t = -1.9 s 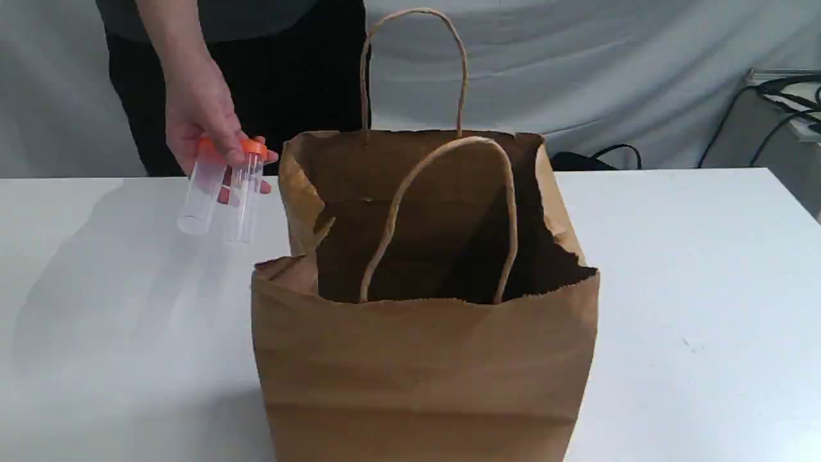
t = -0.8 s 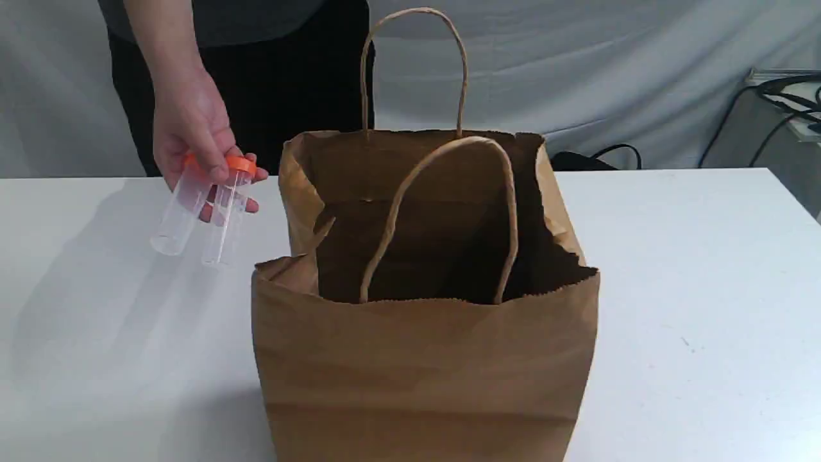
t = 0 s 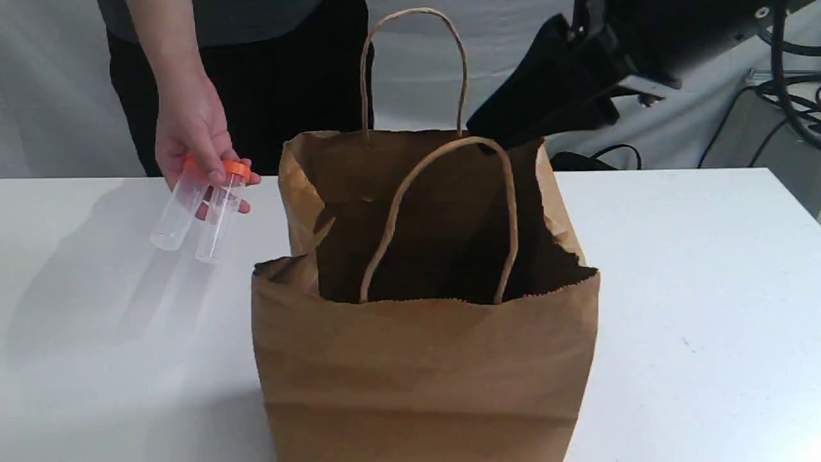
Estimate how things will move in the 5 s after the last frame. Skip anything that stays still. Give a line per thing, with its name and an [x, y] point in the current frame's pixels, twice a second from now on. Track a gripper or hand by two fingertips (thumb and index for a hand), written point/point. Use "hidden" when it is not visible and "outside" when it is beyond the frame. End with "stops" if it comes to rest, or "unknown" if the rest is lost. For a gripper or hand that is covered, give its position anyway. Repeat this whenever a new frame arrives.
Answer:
clear tube with orange cap: [182, 203] [190, 200] [188, 200] [188, 204] [187, 207] [184, 208] [180, 209] [179, 207] [187, 202] [191, 191] [218, 178]
clear tube with orange cap: [222, 212] [228, 207] [227, 207] [228, 212] [227, 213] [226, 214] [223, 215] [221, 213] [228, 207] [233, 199] [251, 185]
left gripper: outside outside outside outside outside outside outside [272, 96]/[280, 80] [316, 118]/[325, 101] [333, 139]/[345, 122] [341, 159]/[352, 142]
right gripper: [468, 123]/[482, 146] [543, 86]/[561, 115] [499, 188]/[518, 221] [458, 201]/[477, 233] [450, 197]/[469, 227] [448, 196]/[468, 225] [446, 192]/[465, 220] [446, 189]/[464, 216] [445, 188]/[464, 216] [443, 186]/[462, 213] [438, 173]/[457, 200]
human hand: [218, 182]/[258, 180] [224, 178]/[263, 175] [224, 178]/[262, 176] [226, 182]/[264, 181] [226, 184]/[265, 182] [224, 184]/[265, 181] [220, 185]/[262, 182] [218, 184]/[259, 181] [223, 179]/[264, 175] [229, 169]/[270, 167] [240, 162]/[277, 159]

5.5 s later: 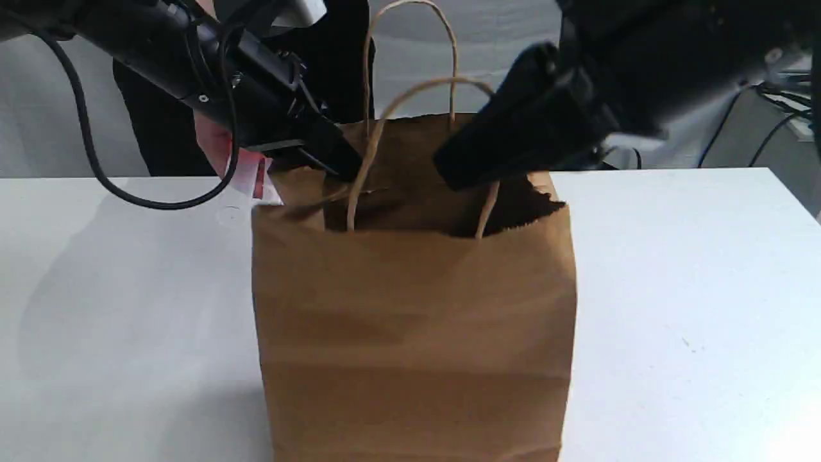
brown paper bag: [414, 295] [418, 290] [421, 284] [409, 276] [388, 265] [372, 258] [381, 264] [387, 269] stops
left gripper: [349, 178]/[359, 162] [328, 167]/[338, 150] [306, 155]/[318, 139] [297, 144]/[309, 129] [297, 134]/[307, 119] [298, 131]/[308, 115] [306, 154]/[316, 139] [311, 169]/[321, 154] [294, 139]/[304, 122] [244, 80]/[256, 62] [205, 32]/[218, 13]
right gripper: [434, 159]/[452, 187] [416, 94]/[433, 121] [399, 29]/[415, 55] [402, 24]/[417, 51] [417, 59]/[431, 90] [431, 94]/[444, 127] [437, 127]/[453, 160] [443, 153]/[460, 185] [443, 151]/[459, 184] [433, 158]/[447, 191] [453, 153]/[465, 186]
human hand: [251, 154]/[285, 151] outside outside outside outside [104, 81]/[107, 94] [60, 89]/[54, 103] [24, 95]/[12, 110] outside outside outside

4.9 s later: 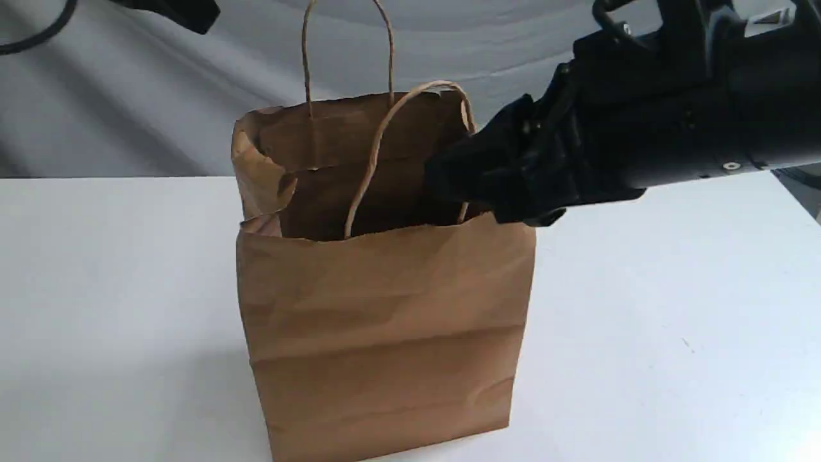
right gripper: [426, 164]/[437, 196] [563, 106]/[575, 146] [680, 101]/[685, 145] [750, 162]/[744, 204] [755, 156]/[749, 196] [760, 151]/[755, 187] [765, 146]/[759, 181] outside outside outside outside

